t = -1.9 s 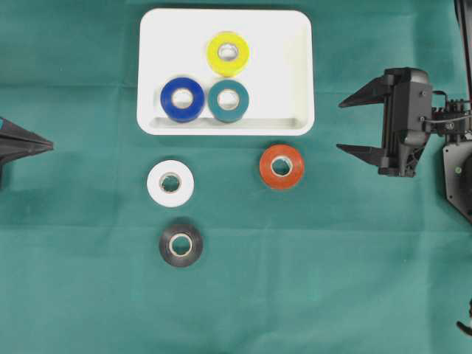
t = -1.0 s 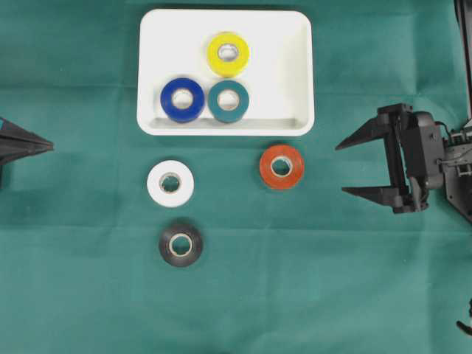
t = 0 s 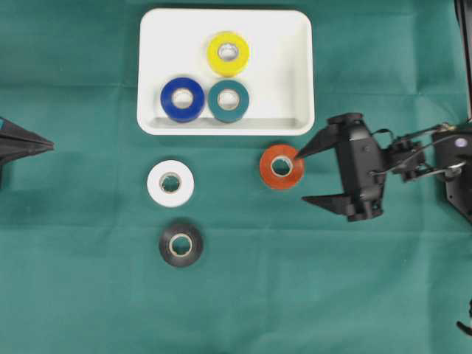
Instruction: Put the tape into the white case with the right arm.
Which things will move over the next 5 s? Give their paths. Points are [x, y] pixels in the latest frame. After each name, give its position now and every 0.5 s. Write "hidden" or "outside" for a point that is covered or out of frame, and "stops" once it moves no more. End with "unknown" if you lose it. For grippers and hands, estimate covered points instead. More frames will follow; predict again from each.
red tape roll: [282, 167] [282, 167] [282, 167] [282, 167] [282, 167] [278, 169] [272, 170] [276, 165] [274, 132] [276, 105] [275, 94]
robot's right gripper: [313, 177] [297, 174] [291, 174] [289, 175] [286, 178] [284, 183] [280, 189] [285, 180] [282, 148] [285, 104] [283, 104]

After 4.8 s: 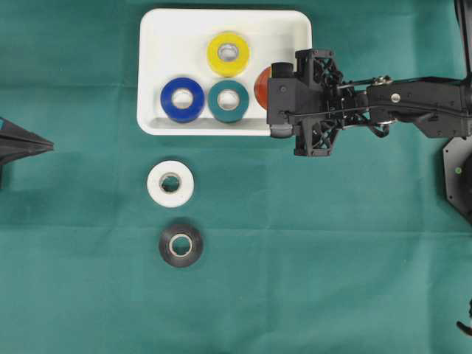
red tape roll: [277, 88] [272, 102] stops
robot's right gripper: [283, 103] [283, 104] [302, 109] [342, 126] [363, 132] [365, 167] [369, 180] [346, 181] [271, 192] [206, 218] [181, 222]

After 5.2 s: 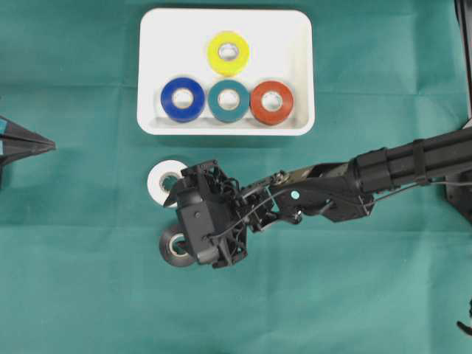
black tape roll: [181, 246] [181, 246] hidden hidden hidden hidden hidden hidden hidden [200, 55] [245, 55]
robot's right gripper: [180, 224] [179, 225] [178, 225] [179, 230] [180, 231] [182, 225] [183, 221] [177, 157] [187, 62] [200, 38] [260, 36]

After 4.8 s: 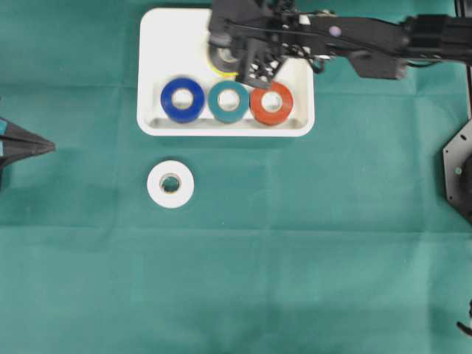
black tape roll: [226, 53] [274, 59] [278, 54] [274, 58] stops
robot's right gripper: [238, 31] [287, 40] [291, 34] [293, 39] [327, 53] [358, 74] [376, 86] [369, 132] [370, 162] [323, 167] [237, 186]

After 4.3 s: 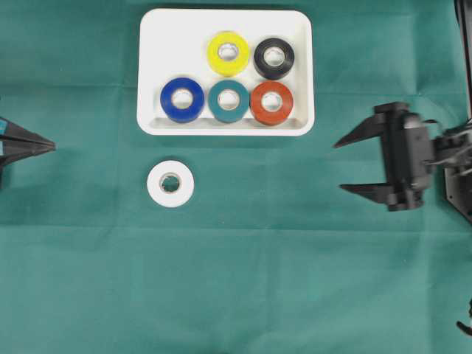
white tape roll: [170, 184] [170, 184] [170, 184] [170, 184] [170, 184] [170, 184] [170, 184] [167, 183] [166, 167] [173, 115] [179, 63]
robot's right gripper: [351, 164] [268, 178] [203, 194] [177, 197] [183, 192] [179, 195] [175, 198] [174, 200] [173, 192] [172, 158] [180, 75]

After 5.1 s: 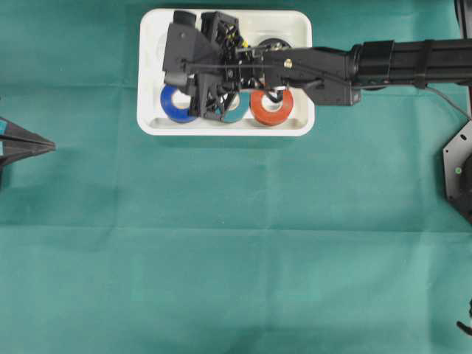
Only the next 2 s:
robot's right gripper: [183, 66] [182, 61] [183, 61] [188, 64] [234, 73]

